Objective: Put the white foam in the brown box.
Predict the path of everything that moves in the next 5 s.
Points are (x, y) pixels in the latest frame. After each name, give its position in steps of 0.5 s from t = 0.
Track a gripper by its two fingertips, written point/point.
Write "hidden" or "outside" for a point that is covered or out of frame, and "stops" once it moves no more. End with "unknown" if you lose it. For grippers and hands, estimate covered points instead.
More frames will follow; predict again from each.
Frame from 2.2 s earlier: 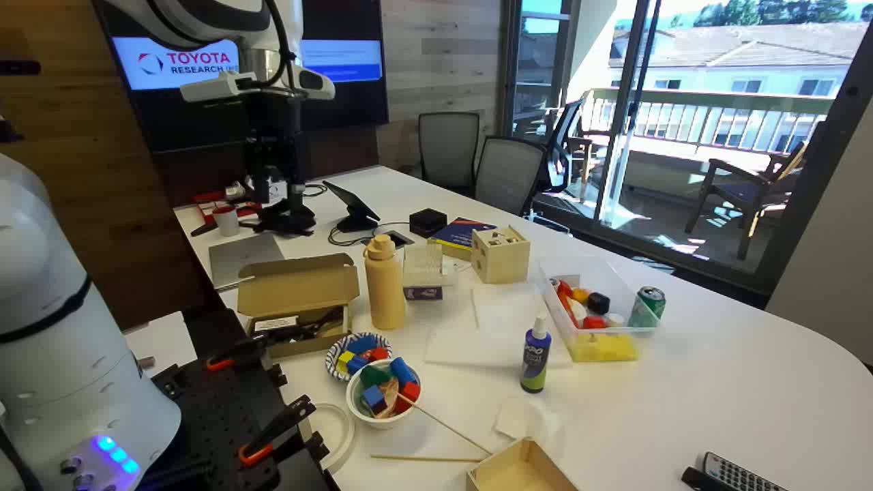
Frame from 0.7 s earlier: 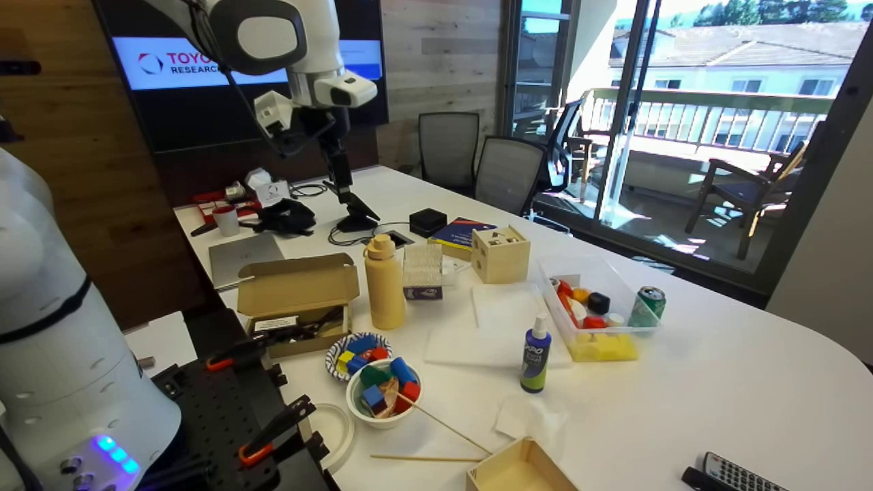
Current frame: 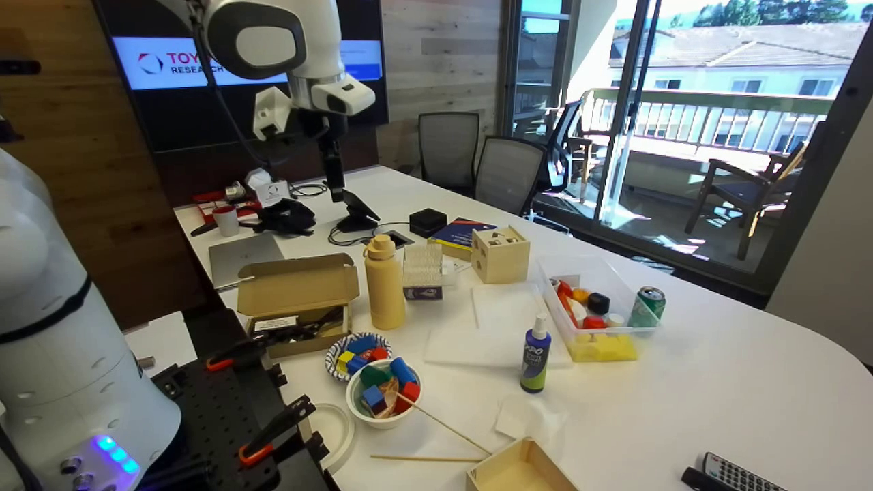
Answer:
white foam sheet: (483, 348) (483, 348) (483, 348) (483, 348) (483, 348) (483, 348) (483, 348) (483, 348) (483, 348) (484, 345) (463, 336)
gripper: (340, 200)/(334, 176) (368, 203)/(363, 179) (429, 260)/(432, 234) (421, 308)/(431, 282) (442, 332)/(451, 302) (458, 349)/(465, 317) (467, 357)/(474, 325) (470, 371)/(477, 339) (474, 373)/(482, 343) (483, 359)/(486, 345) (486, 342)/(486, 338)

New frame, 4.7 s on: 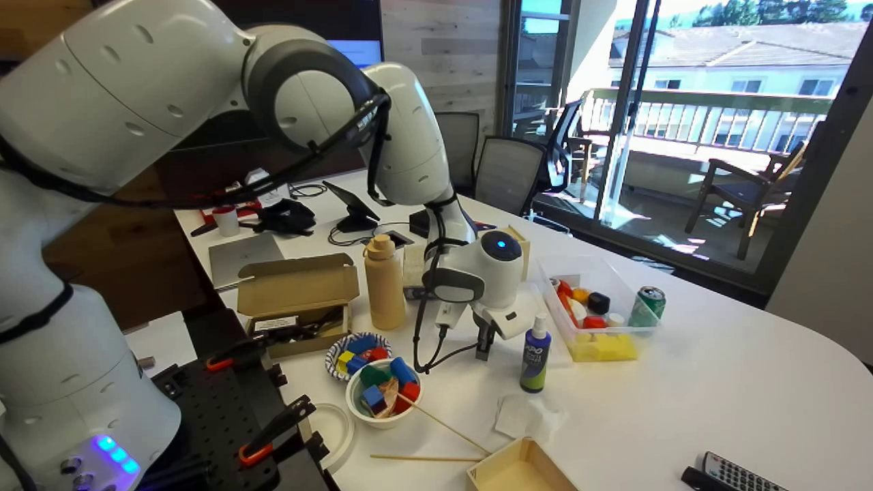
white foam sheet: (486, 344) (443, 330) (400, 316) (358, 301) (320, 277) (280, 256) (274, 253) (261, 256) (257, 266) (267, 277) (272, 281)
gripper: (485, 349)/(486, 344) (478, 331)/(479, 327) (437, 307)/(438, 304) (365, 306)/(367, 303) (334, 280)/(334, 276) (301, 265)/(301, 261) (297, 260)/(298, 256) (288, 261)/(288, 257) (275, 274)/(275, 271) (285, 280)/(285, 277) (299, 291)/(300, 288)

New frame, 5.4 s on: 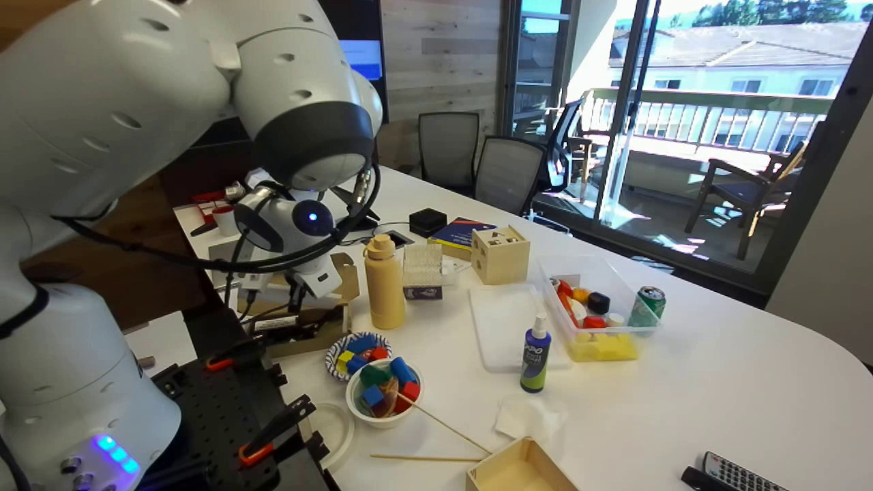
white foam sheet: (277, 285) (285, 287) (293, 290) (301, 291) (307, 286) (311, 289) (314, 293) (315, 294) (315, 295) (313, 299) (310, 306)
brown cardboard box: (299, 303) (303, 300) (308, 298) (312, 296) stops
gripper: (297, 300)/(298, 296) (305, 306)/(306, 302) (310, 310)/(311, 307) (312, 299)/(312, 295) (323, 285)/(323, 281) (326, 285)/(326, 282) (322, 294)/(323, 291) (327, 290)/(327, 286) (325, 291)/(325, 287) (322, 298)/(322, 288) (304, 320)/(306, 294)

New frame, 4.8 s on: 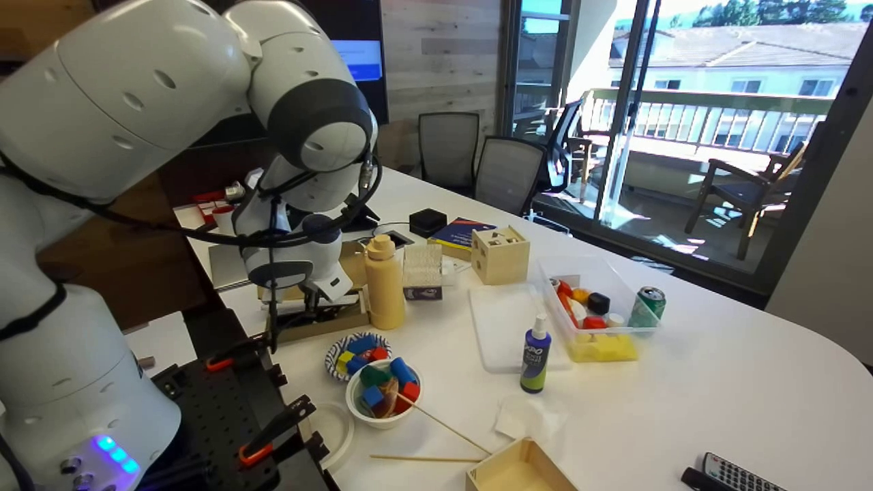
gripper: (312, 313)/(312, 293) (295, 329)/(299, 299) (298, 335)/(305, 307) (313, 335)/(315, 310) (321, 336)/(318, 315) (322, 334)/(316, 314) (318, 328)/(309, 308) (319, 327)/(310, 306) (322, 324)/(312, 304) (332, 321)/(323, 300) (350, 290)/(342, 268)

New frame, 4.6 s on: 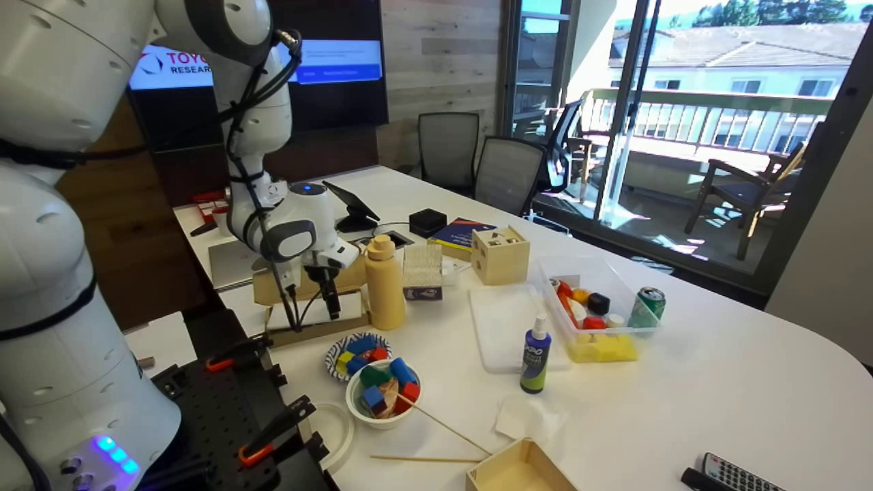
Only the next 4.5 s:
gripper: (336, 317)/(327, 296) (351, 288)/(343, 266) (349, 298)/(345, 275) (354, 313)/(353, 291) (350, 318)/(350, 296) (348, 316)/(349, 293) (349, 311)/(349, 288) (349, 309)/(348, 286) (349, 308)/(348, 286) (320, 303)/(321, 279)

